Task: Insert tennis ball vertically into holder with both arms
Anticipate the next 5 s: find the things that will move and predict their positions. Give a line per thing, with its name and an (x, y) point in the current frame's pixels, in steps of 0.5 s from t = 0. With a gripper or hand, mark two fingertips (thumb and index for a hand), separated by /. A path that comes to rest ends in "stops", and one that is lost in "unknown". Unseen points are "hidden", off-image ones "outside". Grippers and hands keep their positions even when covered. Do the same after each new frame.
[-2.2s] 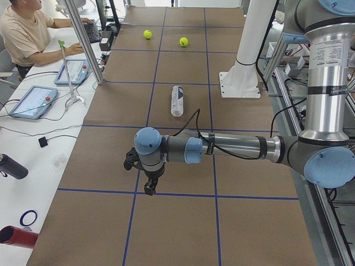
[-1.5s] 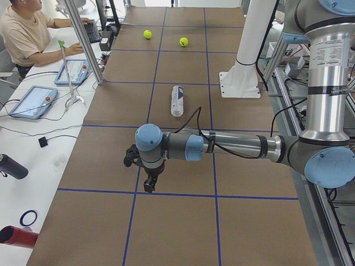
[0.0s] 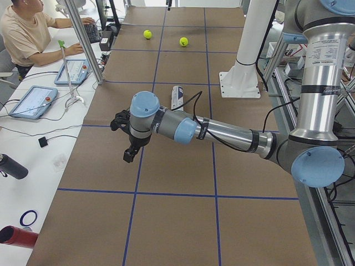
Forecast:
hand on the left: (79, 45)/(85, 45) (79, 45)/(85, 45) (79, 45)/(85, 45) (79, 45)/(85, 45) (79, 45)/(85, 45) (79, 45)/(85, 45) (79, 45)/(85, 45) (79, 45)/(85, 45) (79, 45)/(85, 45) (79, 45)/(85, 45) (71, 47)/(76, 48)
hand on the right: (89, 24)/(95, 23) (89, 24)/(95, 23) (89, 24)/(95, 23) (86, 26)/(91, 26) (79, 31)/(83, 31) stops
robot's left gripper: (131, 159)/(143, 144) (119, 134)/(136, 124) (119, 101)/(137, 96) (137, 84)/(153, 82) (155, 83)/(170, 82) (162, 84)/(176, 83) (169, 82)/(182, 81) (172, 84)/(185, 84) (172, 86)/(185, 88) stops

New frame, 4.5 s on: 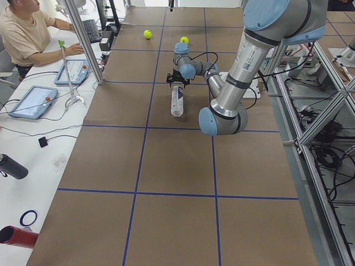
clear tennis ball can: (177, 101) (177, 101) (176, 101) (176, 101) (176, 101) (176, 100) (176, 93) (178, 77) (178, 67) (177, 60) (175, 55)
hand on the left: (79, 45)/(85, 45) (71, 47)/(76, 48) (63, 48)/(68, 50) (55, 50)/(60, 53) (44, 57)/(48, 60) (32, 65)/(36, 68) (24, 70)/(27, 74) (23, 72)/(25, 76) outside outside outside
hand on the right: (77, 32)/(80, 33) (76, 31)/(80, 32) (76, 31)/(80, 32) (76, 31)/(80, 32) (65, 37)/(68, 37) (52, 43)/(56, 44) (43, 48)/(47, 48) (41, 49)/(45, 50) outside outside outside
robot's left gripper: (171, 87)/(184, 88) (171, 88)/(183, 89) (170, 90)/(183, 91) (170, 92)/(182, 93) (169, 93)/(181, 94) (170, 94)/(180, 94) (171, 85)/(181, 86) (172, 65)/(183, 65) (174, 46)/(185, 45) (171, 38)/(182, 35) (165, 38)/(175, 34)

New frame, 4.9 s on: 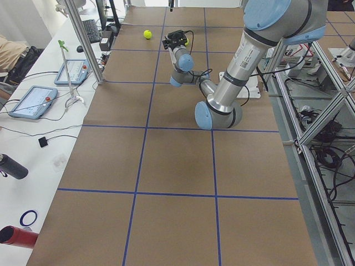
clear tennis ball can: (175, 54) (174, 60) (174, 65) (176, 66) (178, 68) stops
robot's left gripper: (166, 37)/(177, 34) (164, 44)/(175, 41) (165, 53)/(176, 50) (171, 56)/(182, 55) (174, 55)/(184, 54) (172, 56)/(185, 54) (172, 57)/(185, 55) (173, 60)/(186, 57) stops

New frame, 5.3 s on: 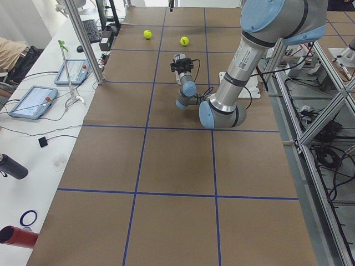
yellow tennis ball: (184, 41) (184, 41) (184, 41) (184, 41) (184, 41) (184, 41) (184, 41) (183, 40) (181, 39) (174, 37) (171, 36)
robot's right gripper: (172, 11)/(170, 7) (172, 11)/(171, 7) (175, 23)/(176, 18) (179, 38)/(181, 33) (183, 39)/(183, 33) (183, 41)/(183, 35) (185, 43)/(185, 37) (186, 44)/(185, 38) (184, 41)/(184, 38) (173, 38)/(174, 35) (169, 36)/(171, 33)

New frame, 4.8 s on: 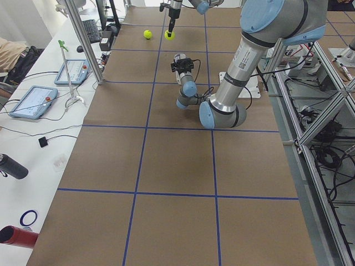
yellow tennis ball: (170, 35) (173, 38) (176, 42) (178, 47) (180, 58) (181, 69) (182, 79) stops
robot's right gripper: (170, 37)/(171, 33) (171, 38)/(174, 35) (175, 44)/(178, 41) (178, 47)/(181, 44) (179, 49)/(182, 45) (178, 48)/(182, 43) (176, 46)/(180, 41) (164, 32)/(166, 26) (146, 24)/(147, 18) (141, 23)/(142, 17) (142, 27)/(142, 21)

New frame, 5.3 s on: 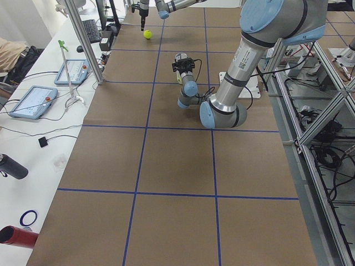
yellow tennis ball: (148, 34) (147, 34) (146, 33) (145, 33) (147, 30) (156, 32) (169, 37) (179, 42) (183, 44) stops
robot's right gripper: (143, 31)/(144, 25) (146, 34)/(147, 29) (148, 36)/(148, 31) (146, 34)/(146, 30) (147, 31)/(148, 27) (155, 32)/(157, 29) (168, 39)/(171, 36) (179, 44)/(182, 40) (183, 46)/(185, 43) stops

